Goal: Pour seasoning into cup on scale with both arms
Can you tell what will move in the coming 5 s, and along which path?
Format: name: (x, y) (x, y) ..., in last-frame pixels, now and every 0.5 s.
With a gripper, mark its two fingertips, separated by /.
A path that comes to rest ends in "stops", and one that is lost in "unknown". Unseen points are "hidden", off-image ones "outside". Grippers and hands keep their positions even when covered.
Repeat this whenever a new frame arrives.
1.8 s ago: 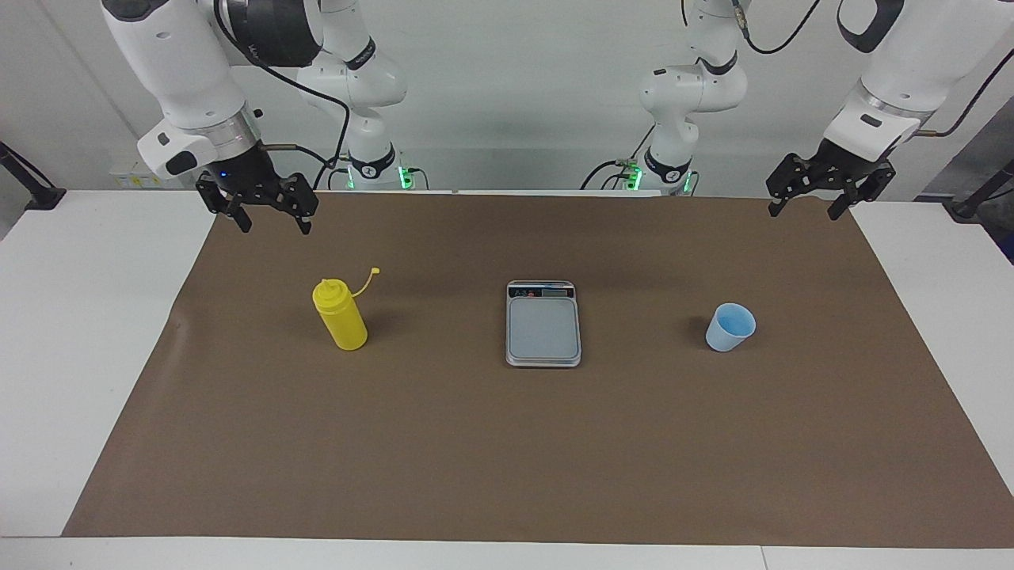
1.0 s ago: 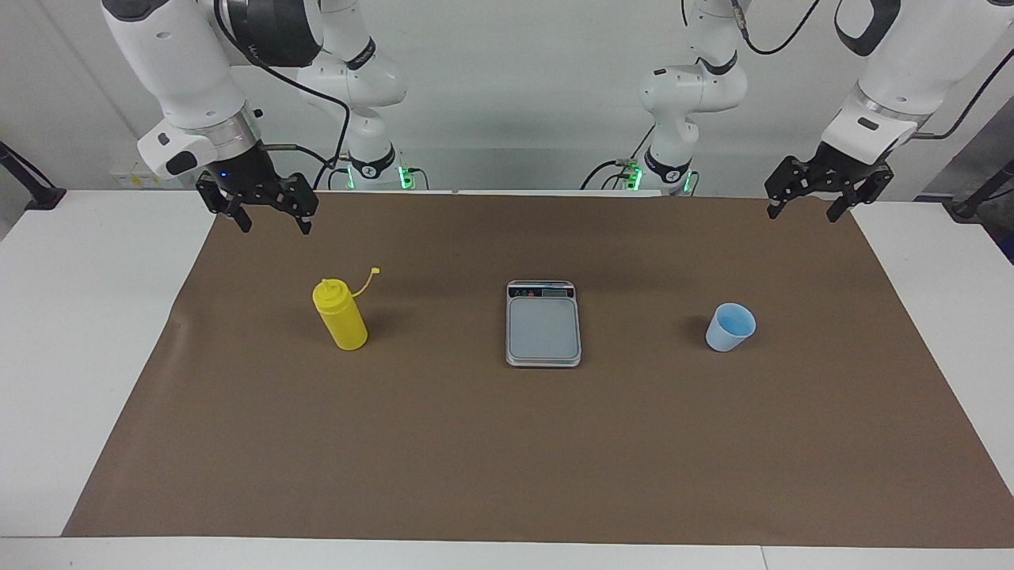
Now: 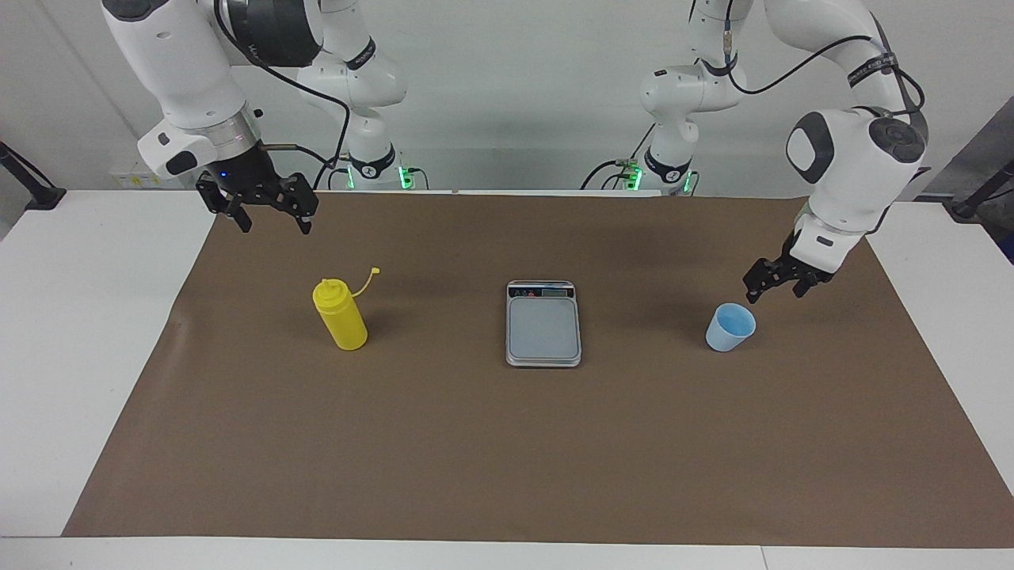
light blue cup: (730, 326) (730, 326) (730, 326) (730, 326) (732, 326) (742, 318) (689, 308) (606, 303) (557, 303) (546, 308) (545, 312)
robot's left gripper: (755, 299)/(798, 293) (742, 319)/(781, 311) (735, 325)/(772, 316) (729, 328)/(765, 320) (743, 328)/(748, 327) (768, 316)/(769, 316) (703, 310)/(705, 309) (619, 301)/(620, 301) (566, 306)/(568, 306) (561, 309)/(563, 309) (560, 312)/(562, 312)

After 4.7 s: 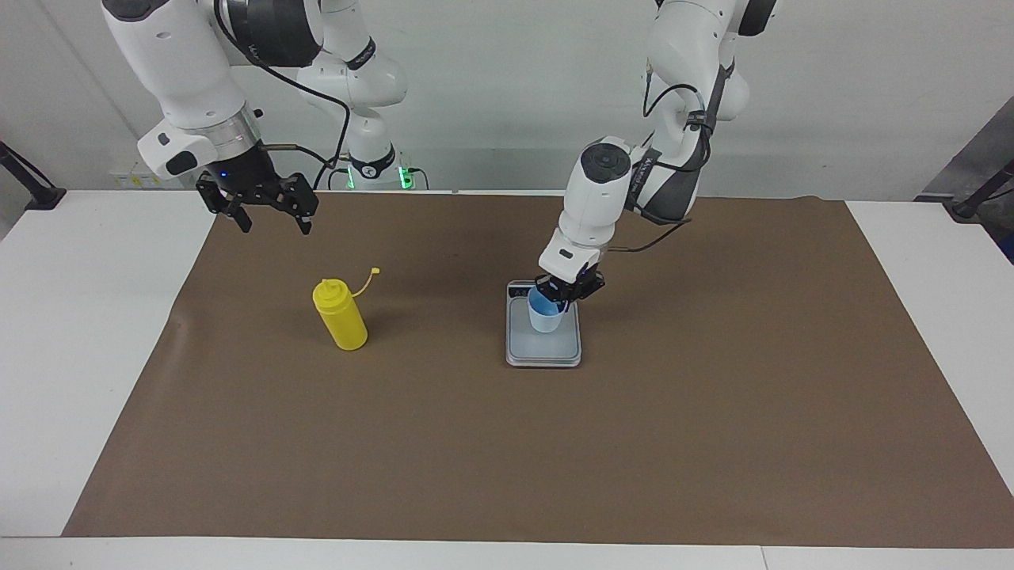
robot's left gripper: (561, 310)/(562, 310) (560, 314)/(561, 313) (560, 316)/(562, 316) (561, 319)/(563, 319) (559, 321)/(585, 318) (627, 302)/(675, 294) (719, 265)/(771, 263) (767, 240)/(823, 242) (768, 227)/(824, 229) (769, 210)/(825, 213) (773, 211)/(829, 214)
robot's right gripper: (250, 227)/(305, 229) (250, 227)/(305, 229) (250, 227)/(305, 229) (250, 227)/(305, 229) (241, 227)/(296, 230) (247, 229)/(302, 231) (235, 235)/(278, 249) (241, 293)/(264, 323) (274, 313)/(281, 352) (306, 312)/(315, 351) (330, 305)/(336, 344)

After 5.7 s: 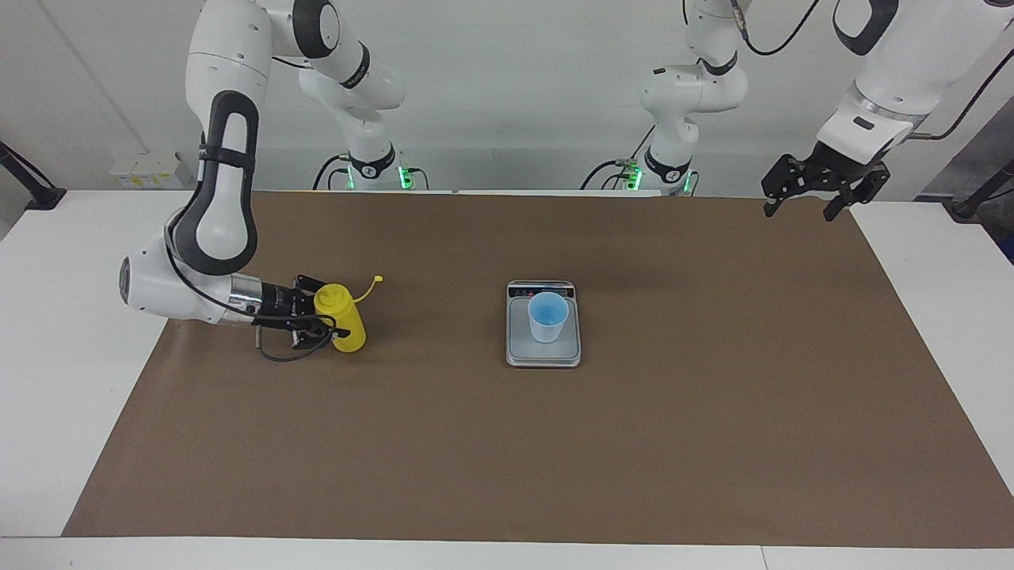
yellow squeeze bottle: (341, 318) (365, 336) (404, 349) (430, 355) (443, 365) (474, 369) (489, 366) (498, 360) (502, 354) (506, 349) (498, 345)
robot's right gripper: (346, 307)/(348, 333) (369, 327)/(362, 352) (411, 342)/(401, 365) (433, 346)/(430, 366) (443, 359)/(446, 376) (476, 364)/(481, 378) (491, 359)/(502, 370) (495, 356)/(510, 366) (497, 350)/(516, 358) (500, 347)/(521, 354) (499, 342)/(521, 348)

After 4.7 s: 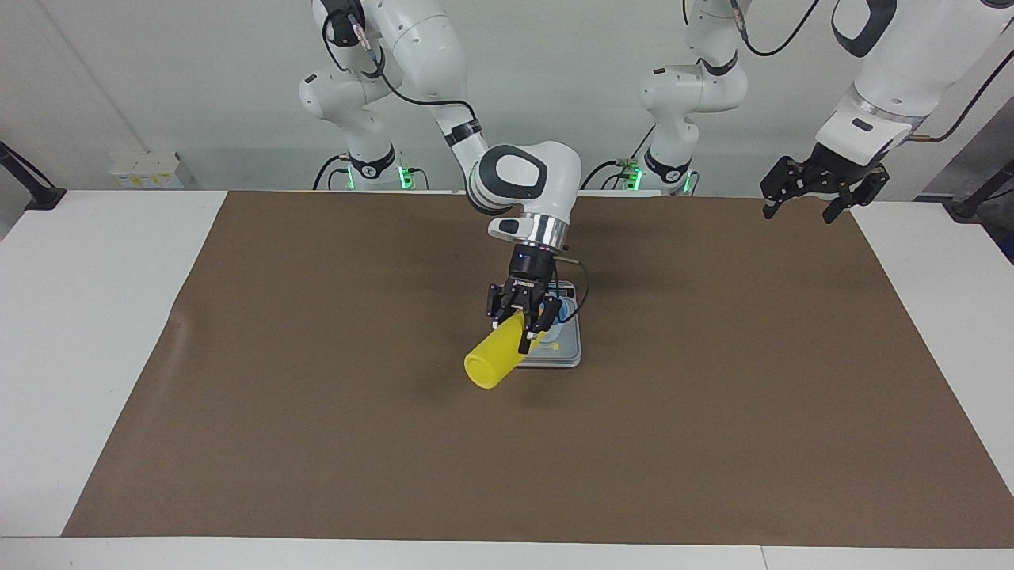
yellow squeeze bottle: (507, 348) (489, 342) (442, 343) (411, 344) (378, 339) (350, 329) (330, 309) (300, 303) (292, 303) (286, 305) (284, 306)
robot's right gripper: (500, 346)/(522, 353) (487, 338)/(505, 345) (438, 338)/(447, 352) (414, 337)/(413, 355) (383, 333)/(377, 355) (357, 323)/(349, 346) (340, 302)/(334, 324) (309, 296)/(304, 315) (296, 289)/(288, 319) (254, 277)/(255, 303) (211, 263)/(235, 279)

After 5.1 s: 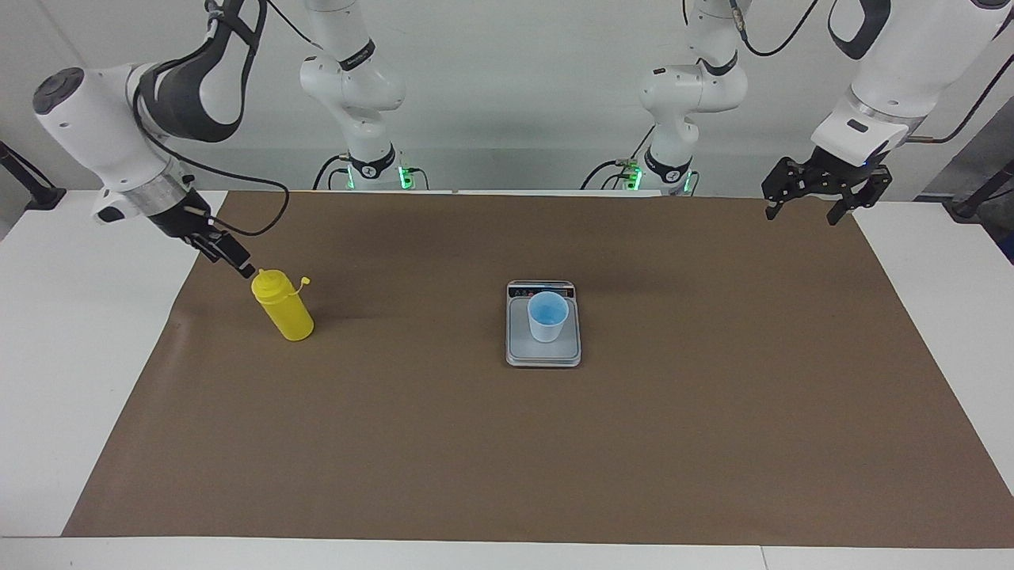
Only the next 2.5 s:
robot's right gripper: (217, 259)/(247, 274) (255, 241)/(303, 248) (256, 218)/(312, 224) (248, 218)/(303, 224) (252, 220)/(306, 227) (256, 225)/(311, 229)

